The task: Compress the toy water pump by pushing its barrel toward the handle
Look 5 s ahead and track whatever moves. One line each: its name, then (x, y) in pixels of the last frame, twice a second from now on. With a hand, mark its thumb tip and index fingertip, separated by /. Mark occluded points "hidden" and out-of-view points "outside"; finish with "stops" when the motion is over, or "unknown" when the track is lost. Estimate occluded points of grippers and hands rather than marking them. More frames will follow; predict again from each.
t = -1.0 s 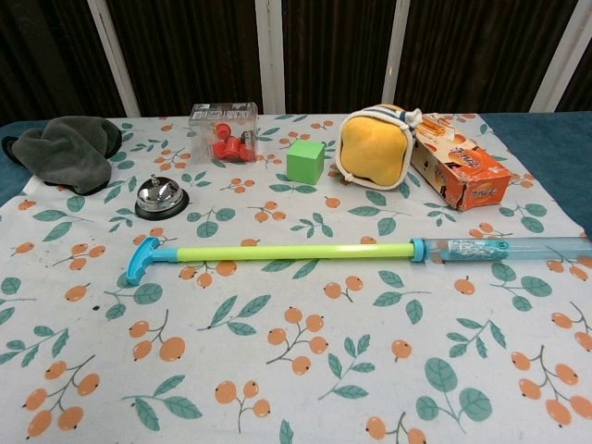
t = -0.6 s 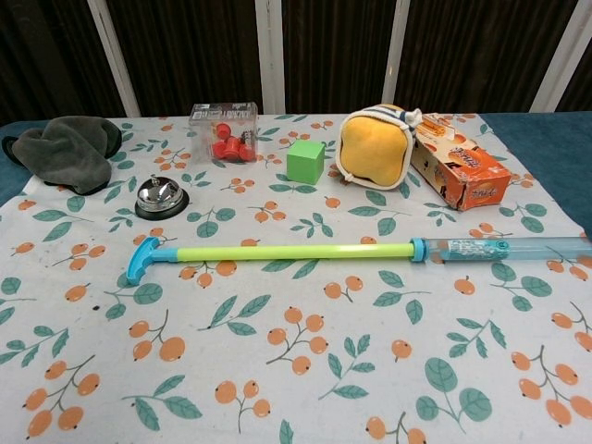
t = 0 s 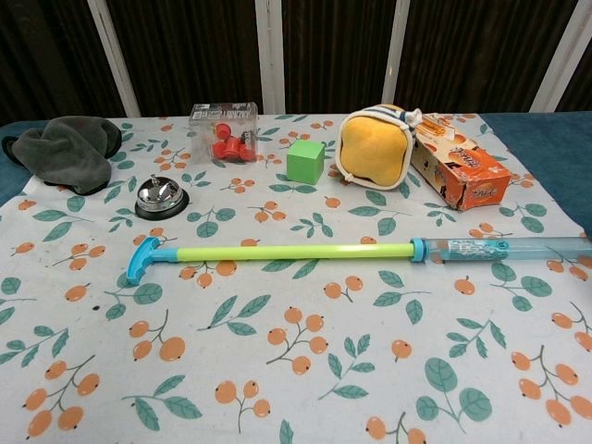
left robot hand: outside outside outside outside outside outside outside (119, 237)/(136, 198) (154, 253)/(162, 226) (162, 261)/(166, 237) (166, 261)/(168, 240)
right robot hand: outside (579, 240)/(560, 203) (578, 246)/(561, 212) (590, 253)/(583, 228) (590, 258)/(589, 238) (588, 260)/(586, 240) stops

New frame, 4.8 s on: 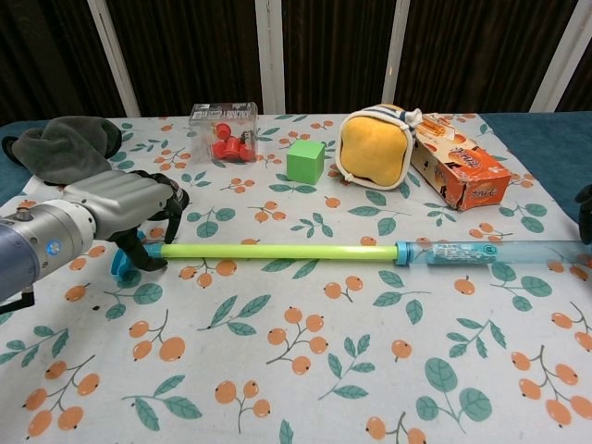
green and blue toy water pump: (368, 253) (367, 247) (365, 242) (362, 237) (349, 234) (341, 236) (341, 241) (342, 242) (348, 262) (341, 286) (339, 290)
left robot hand: (166, 264)/(168, 241) (168, 257)/(168, 238) (171, 252)/(169, 235) (177, 251)/(174, 232) (180, 246)/(178, 228) (195, 247)/(191, 228) (211, 250)/(207, 231) (221, 252)/(216, 233) (210, 268)/(220, 220) (137, 248)/(162, 171) outside
right robot hand: (588, 264)/(586, 242) (583, 260)/(583, 236) (579, 254)/(579, 230) (578, 242)/(573, 220) (538, 243)/(531, 219) (510, 249)/(502, 225) (495, 255)/(489, 231) (489, 255)/(481, 231) (492, 258)/(472, 220) (548, 253)/(513, 176) outside

